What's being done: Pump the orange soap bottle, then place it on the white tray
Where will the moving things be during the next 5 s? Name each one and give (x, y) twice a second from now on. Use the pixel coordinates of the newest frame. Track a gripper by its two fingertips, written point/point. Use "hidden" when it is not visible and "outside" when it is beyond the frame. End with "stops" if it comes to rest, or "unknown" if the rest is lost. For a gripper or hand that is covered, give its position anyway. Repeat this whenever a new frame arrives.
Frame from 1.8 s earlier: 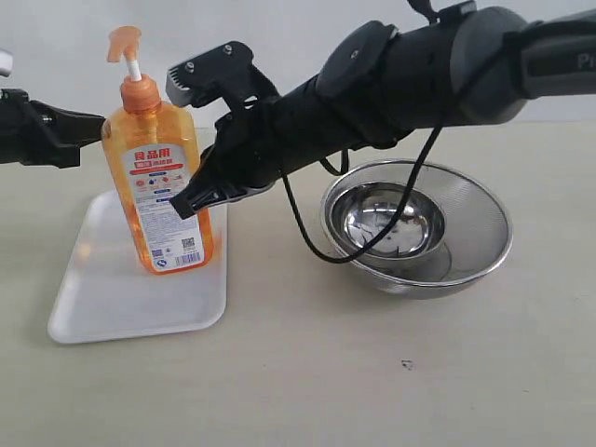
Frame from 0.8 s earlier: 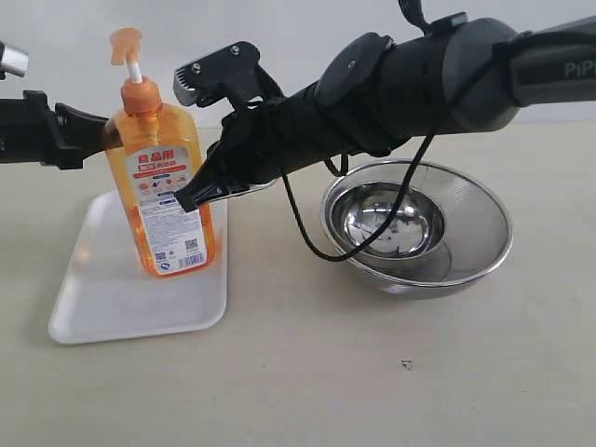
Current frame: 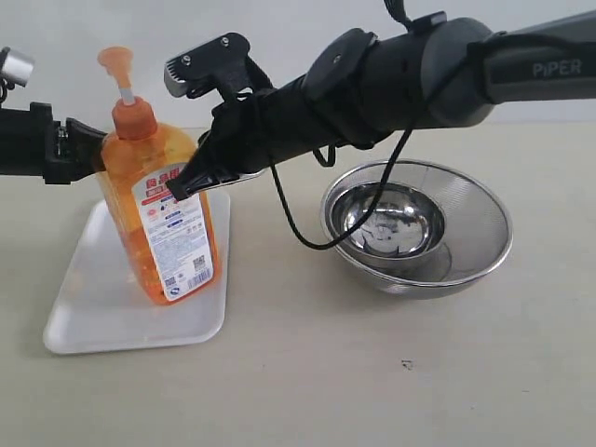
orange soap pump bottle: (158, 199) (158, 199) (158, 197) (157, 196) (157, 197) (157, 195) (166, 194) (169, 194) stops
robot's left gripper: (144, 153)/(145, 154) (137, 157)/(138, 158) (135, 165)/(135, 166) (136, 164)/(136, 165) (136, 174)/(137, 175) (135, 175)/(136, 176) (137, 189)/(137, 190) (138, 194)/(139, 195) (138, 179)/(139, 180) (139, 179)/(139, 180) (140, 193)/(141, 194)
robot's right gripper: (198, 163)/(198, 163) (235, 176)/(235, 176) (178, 207)/(178, 207) (189, 216)/(189, 216) (198, 217)/(198, 217) (202, 197)/(202, 197) (203, 181)/(203, 181) (202, 176)/(202, 176) (203, 196)/(203, 196) (233, 185)/(233, 185) (246, 172)/(246, 172)

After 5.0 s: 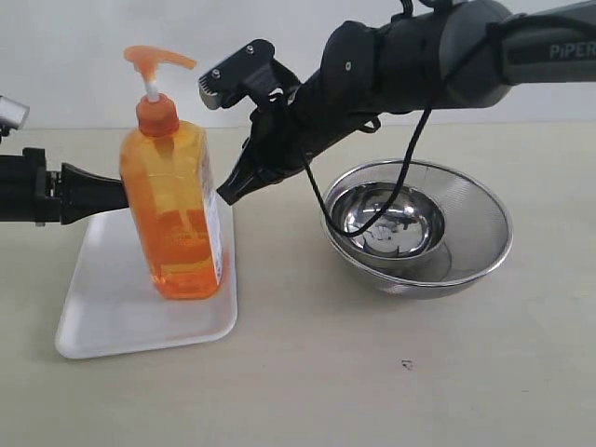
orange soap pump bottle: (171, 194) (178, 194) (184, 194) (186, 195) stops
white rectangular tray: (150, 274) (155, 275) (159, 277) (161, 277) stops
robot's left gripper: (140, 193)/(141, 194) (151, 201)/(152, 202) (142, 206)/(143, 207) (78, 227)/(81, 228) (61, 233)/(63, 232) (80, 259)/(82, 258) (81, 259)/(83, 257) (79, 252)/(82, 250) (81, 252)/(83, 250) (82, 253)/(84, 251) (85, 261)/(88, 259)
robot's right gripper: (246, 172)/(246, 172) (239, 170)/(239, 170) (240, 171)/(240, 171) (243, 191)/(243, 191) (246, 220)/(246, 220) (245, 222)/(245, 222) (245, 224)/(245, 224) (244, 223)/(244, 223) (239, 214)/(239, 214) (254, 205)/(254, 205) (245, 213)/(245, 213)

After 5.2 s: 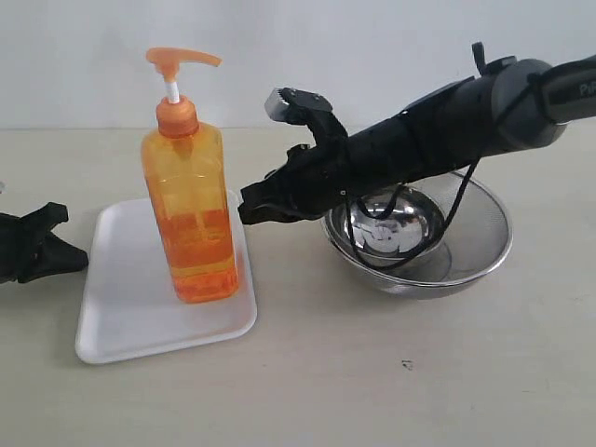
orange soap pump bottle: (190, 195) (190, 195) (190, 195) (191, 195) (194, 195) (194, 195) (192, 195) (190, 196) (188, 196) (178, 197) (167, 200)
robot's left gripper: (85, 261)/(88, 259) (84, 255)/(87, 254) (94, 236)/(96, 234) (91, 243)/(94, 241) (103, 240)/(105, 238) (105, 235)/(107, 233) stops
robot's right gripper: (242, 214)/(242, 214) (239, 217)/(239, 217) (242, 226)/(242, 226) (241, 226)/(241, 226) (241, 228)/(241, 228) (237, 233)/(237, 233) (243, 228)/(243, 228) (238, 230)/(238, 230) (235, 223)/(235, 223) (224, 237)/(224, 237) (214, 219)/(214, 219)

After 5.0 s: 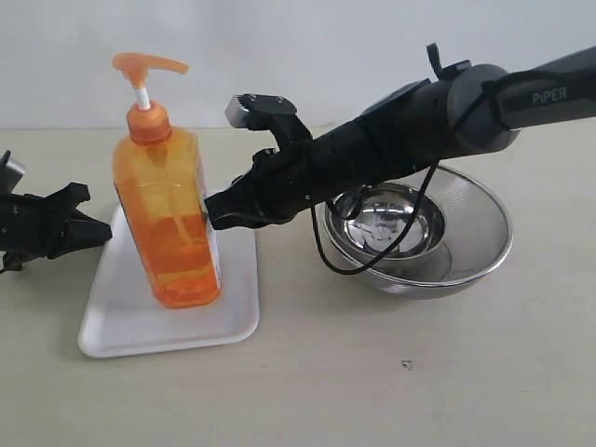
robot's left gripper: (110, 235)/(112, 233) (121, 236)/(123, 235) (112, 211)/(114, 210) (144, 198)/(146, 197) (127, 184)/(129, 182) (132, 184)/(134, 183) (132, 178)/(134, 176) (132, 169)/(134, 168) (132, 189)/(135, 187) (132, 173)/(134, 171) (127, 167)/(130, 165)
robot's right gripper: (214, 219)/(214, 219) (220, 230)/(220, 230) (227, 238)/(227, 238) (224, 243)/(224, 243) (224, 246)/(224, 246) (222, 249)/(222, 249) (222, 251)/(222, 251) (221, 250)/(221, 250) (225, 250)/(225, 250) (221, 247)/(221, 247) (220, 248)/(220, 248)

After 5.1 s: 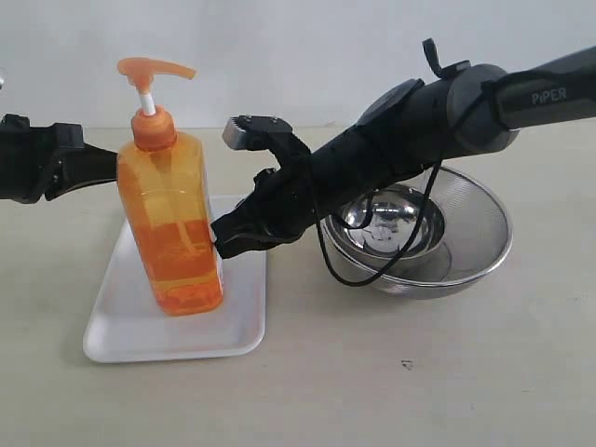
robot's left gripper: (127, 166)/(129, 165) (126, 169)/(129, 168) (132, 203)/(134, 202) (108, 198)/(111, 197) (108, 164)/(111, 163) (114, 172)/(117, 171) (118, 171)/(121, 170) (118, 171)/(121, 170) (118, 171)/(121, 170) (120, 174)/(123, 173) (98, 194)/(100, 193)
robot's right gripper: (219, 249)/(219, 249) (213, 254)/(213, 254) (228, 232)/(228, 232) (272, 163)/(272, 163) (255, 67)/(255, 67) (204, 87)/(204, 87) (207, 79)/(207, 79) (205, 81)/(205, 81) (200, 86)/(200, 86) (171, 86)/(171, 86) (182, 93)/(182, 93)

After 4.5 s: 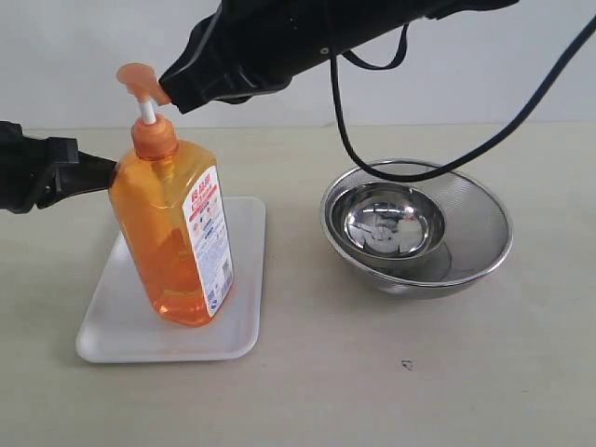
orange soap pump bottle: (171, 215) (172, 215) (176, 215) (183, 215) (189, 215) stops
robot's left gripper: (121, 174)/(123, 173) (96, 194)/(99, 194) (109, 214)/(111, 213) (130, 213)/(133, 212) (132, 212)/(134, 212) (132, 212)/(134, 212) (134, 212)/(136, 211) (126, 216)/(129, 215) (142, 227)/(144, 226) (143, 224)/(145, 224) (147, 224)/(149, 223)
robot's right gripper: (171, 85)/(171, 85) (182, 92)/(182, 92) (181, 94)/(181, 94) (176, 99)/(176, 99) (170, 95)/(170, 95) (168, 93)/(168, 93) (167, 92)/(167, 92) (197, 99)/(197, 99) (264, 185)/(264, 185) (252, 213)/(252, 213) (242, 197)/(242, 197)

